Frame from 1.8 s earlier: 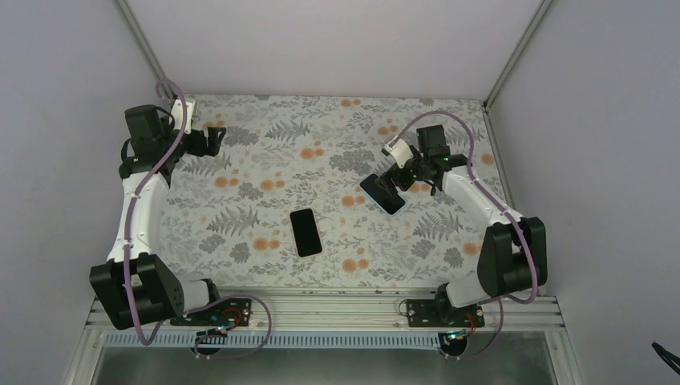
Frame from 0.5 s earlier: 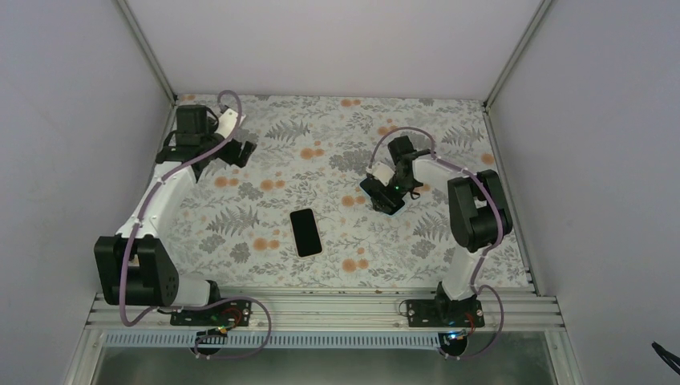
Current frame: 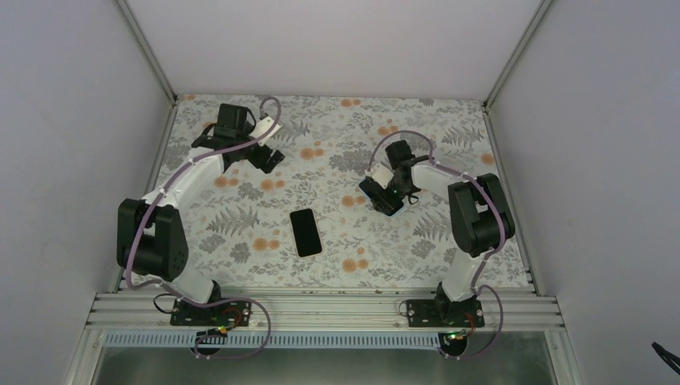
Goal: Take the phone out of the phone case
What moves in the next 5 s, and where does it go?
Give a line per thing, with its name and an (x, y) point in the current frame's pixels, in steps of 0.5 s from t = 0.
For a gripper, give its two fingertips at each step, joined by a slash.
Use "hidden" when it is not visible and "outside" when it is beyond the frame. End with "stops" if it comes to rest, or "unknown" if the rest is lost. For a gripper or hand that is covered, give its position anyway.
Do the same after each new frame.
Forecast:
black phone with blue edge: (381, 196) (376, 196) (348, 185) (346, 176) (345, 168) (343, 167) (340, 170) (341, 184) (344, 193) (347, 189) (347, 188)
light blue phone case: (381, 196) (376, 196) (348, 185) (346, 176) (345, 168) (343, 167) (340, 170) (341, 184) (344, 193) (347, 189) (347, 188)
robot's left gripper: (260, 136)/(283, 157) (297, 134)/(311, 155) (323, 147)/(329, 162) (325, 160)/(331, 169) (335, 163)/(336, 166) (335, 167)/(335, 167) (326, 169)/(327, 171) (328, 183)/(328, 186) (333, 192)/(333, 194) (334, 184)/(334, 186) (336, 186)/(336, 188)
robot's right gripper: (378, 209)/(394, 191) (374, 207)/(389, 187) (348, 201)/(362, 178) (343, 186)/(358, 163) (343, 179)/(359, 156) (343, 191)/(360, 161) (366, 202)/(379, 172) (364, 206)/(375, 181) (369, 198)/(378, 175) (375, 217)/(381, 193) (370, 211)/(375, 189)

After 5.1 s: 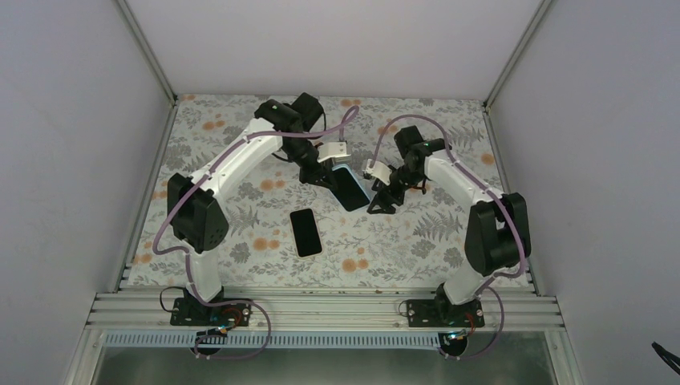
black phone with blue edge: (347, 188) (349, 190) (351, 192) (353, 188) (353, 188) (359, 196) (357, 195) (358, 191) (358, 187) (359, 204) (358, 205)
light blue phone case: (347, 188) (349, 190) (351, 192) (353, 188) (353, 188) (359, 196) (357, 195) (358, 191) (358, 187) (359, 204) (358, 205)
robot's left gripper: (336, 185)/(336, 188) (346, 196)/(345, 198) (338, 189)/(338, 192) (341, 184)/(341, 187) (341, 185)/(341, 188) (346, 192)/(346, 195) (345, 191)/(345, 194) (345, 190)/(345, 193) (345, 186)/(345, 189) (348, 205)/(347, 208) (344, 200)/(344, 203)
robot's right gripper: (369, 211)/(375, 190) (365, 191)/(373, 170) (379, 214)/(386, 191) (375, 215)/(381, 194) (373, 211)/(378, 191) (370, 202)/(377, 181) (379, 222)/(383, 199) (375, 216)/(380, 195) (377, 207)/(380, 190) (381, 189)/(386, 172) (388, 212)/(392, 190)

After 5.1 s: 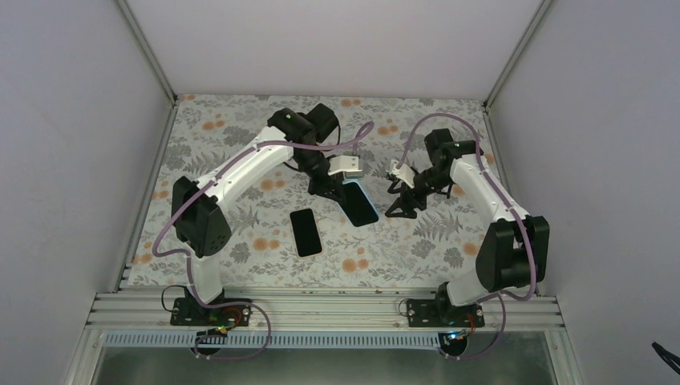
black phone with blue edge: (358, 203) (357, 195) (356, 186) (358, 175) (359, 166) (356, 168) (352, 166) (351, 165) (354, 162) (368, 139) (382, 104)
light blue phone case: (358, 203) (357, 195) (356, 186) (358, 175) (359, 166) (356, 168) (352, 166) (351, 165) (354, 162) (368, 139) (383, 104)
robot's left gripper: (345, 199)/(345, 202) (347, 194)/(347, 197) (345, 190)/(345, 193) (346, 172)/(346, 174) (345, 161)/(346, 164) (343, 163)/(343, 166) (340, 162)/(341, 164) (349, 152)/(350, 162) (357, 130)/(356, 159) (341, 118)/(348, 153) (363, 116)/(374, 154)
robot's right gripper: (387, 215)/(390, 192) (384, 215)/(387, 194) (381, 204)/(387, 184) (373, 181)/(381, 161) (367, 174)/(367, 152) (358, 176)/(354, 155) (351, 174)/(349, 166) (350, 172)/(349, 170) (354, 172)/(354, 171) (370, 152)/(371, 151) (385, 114)/(387, 113)

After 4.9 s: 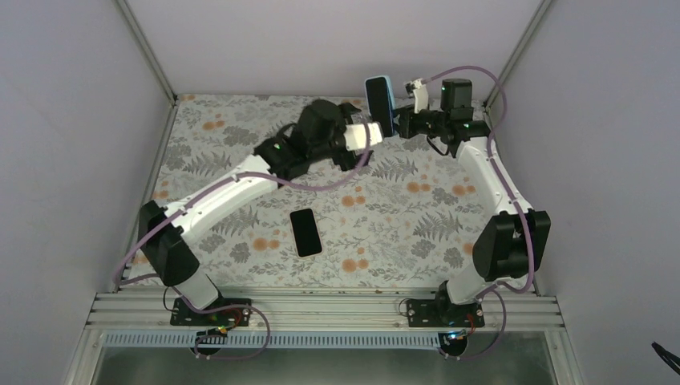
black phone with blue edge: (380, 106) (385, 98) (388, 93) (389, 91) (388, 88) (387, 85) (386, 83) (386, 84) (371, 82) (352, 85) (314, 112)
light blue phone case: (381, 106) (386, 98) (389, 93) (390, 91) (389, 88) (388, 85) (387, 83) (393, 86) (396, 95) (399, 104) (404, 123)
robot's left gripper: (360, 112)/(371, 151) (377, 107)/(393, 143) (382, 106)/(399, 140) (376, 97)/(398, 129) (374, 93)/(395, 121) (375, 90)/(391, 108) (382, 96)/(389, 106) (387, 102)/(389, 106) (381, 108)/(384, 112) (352, 86)/(353, 87) (316, 118)/(317, 120)
robot's right gripper: (384, 117)/(385, 116) (389, 108)/(391, 108) (391, 105)/(393, 105) (391, 104)/(392, 104) (389, 102)/(390, 102) (387, 95)/(388, 95) (384, 95)/(386, 95) (388, 98)/(389, 98) (384, 105)/(385, 105) (402, 115)/(404, 115) (404, 133)/(406, 133)

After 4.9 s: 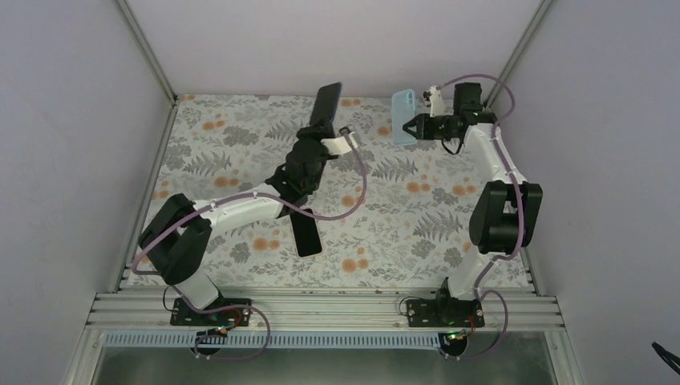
black phone with blue edge: (324, 110) (246, 131) (248, 158) (249, 166) stops
light blue phone case: (404, 117) (403, 165) (411, 170) stops
black phone in cream case: (306, 232) (306, 232) (306, 232) (306, 232) (306, 232) (306, 232) (306, 232) (310, 225) (315, 217) (320, 212) (318, 212)
robot's left gripper: (326, 115)/(327, 116) (252, 134)/(252, 135) (252, 156)/(253, 157) (256, 168)/(259, 185) (271, 166)/(278, 197) (248, 134)/(270, 159) (241, 147)/(264, 170) (237, 143)/(262, 166) (239, 144)/(263, 166) (243, 150)/(266, 172) (243, 153)/(266, 176)
robot's right gripper: (405, 128)/(406, 128) (406, 173)/(408, 173) (413, 177)/(417, 177) (418, 174)/(436, 171) (386, 192)/(404, 169) (313, 248)/(313, 247) (292, 268)/(292, 267) (289, 263)/(289, 262) (310, 243)/(310, 242) (319, 246)/(319, 221) (320, 224)/(326, 197)

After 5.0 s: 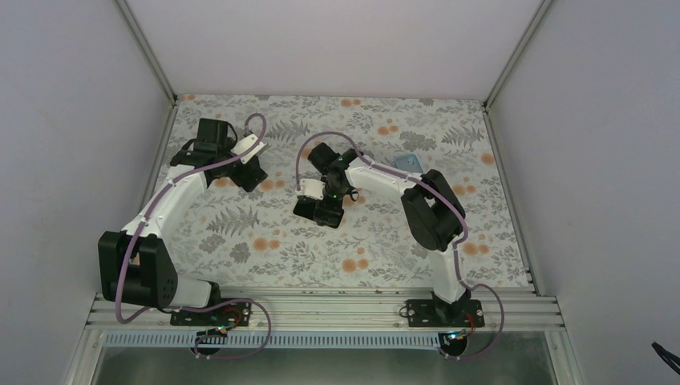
black phone in cream case: (318, 212) (318, 212) (318, 212) (319, 209) (320, 200) (314, 191) (309, 182) (309, 178) (311, 178) (317, 178) (325, 195)
robot's left gripper: (243, 153)/(266, 176) (244, 156)/(266, 179) (244, 160)/(266, 182) (249, 162)/(269, 184) (270, 172)/(283, 188) (289, 171)/(300, 182) (295, 173)/(301, 179) (300, 176)/(301, 177) (302, 175)/(303, 176) (307, 177)/(307, 179) (314, 190)/(314, 193)
robot's right gripper: (320, 225)/(325, 197) (324, 228)/(331, 202) (325, 227)/(333, 201) (324, 224)/(331, 203) (323, 208)/(332, 186) (315, 198)/(324, 175) (313, 195)/(323, 171) (313, 191)/(323, 167) (315, 196)/(326, 163) (350, 199)/(357, 168) (351, 211)/(355, 184)

